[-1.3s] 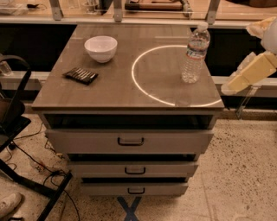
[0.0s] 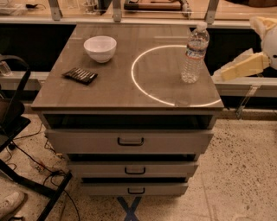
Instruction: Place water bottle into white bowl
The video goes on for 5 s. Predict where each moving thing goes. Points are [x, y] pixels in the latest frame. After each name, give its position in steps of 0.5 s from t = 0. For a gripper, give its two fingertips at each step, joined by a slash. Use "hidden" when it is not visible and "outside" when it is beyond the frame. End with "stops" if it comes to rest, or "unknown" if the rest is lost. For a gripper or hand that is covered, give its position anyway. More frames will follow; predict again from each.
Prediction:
clear plastic water bottle: [196, 54] [196, 54] [196, 54] [196, 54] [196, 54] [195, 53] [193, 50] [183, 39] [158, 14] [128, 13] [107, 16]
robot gripper: [214, 78]/[218, 72] [199, 67]/[207, 59] [191, 61]/[200, 54] [186, 57]/[196, 51] [183, 54]/[194, 48] [181, 51]/[192, 45] [181, 48]/[190, 43] [171, 35]/[180, 31] [144, 4]/[153, 1] [115, 4]/[124, 1] [92, 7]/[102, 3]

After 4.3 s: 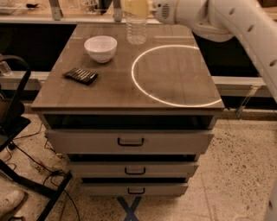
clear plastic water bottle: [135, 13] [114, 15] [95, 14] [90, 16] [92, 19] [94, 21] [97, 23] [100, 24] [98, 25] stops
robot gripper: [122, 3]/[131, 0] [100, 6]/[109, 3] [80, 6]/[89, 3] [74, 8]/[84, 5] [78, 11]/[87, 7] [81, 14]/[90, 10] [84, 18]/[93, 14] [88, 19]/[96, 15] [86, 21]/[95, 16] [86, 22]/[95, 18] [87, 23]/[96, 19]

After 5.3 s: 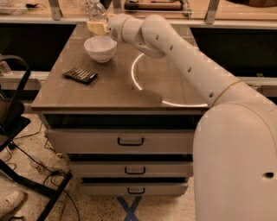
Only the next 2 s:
robot gripper: [87, 24]/[96, 20] [87, 27]/[96, 22] [87, 29]/[97, 24] [86, 31]/[98, 24] [85, 32]/[100, 24]

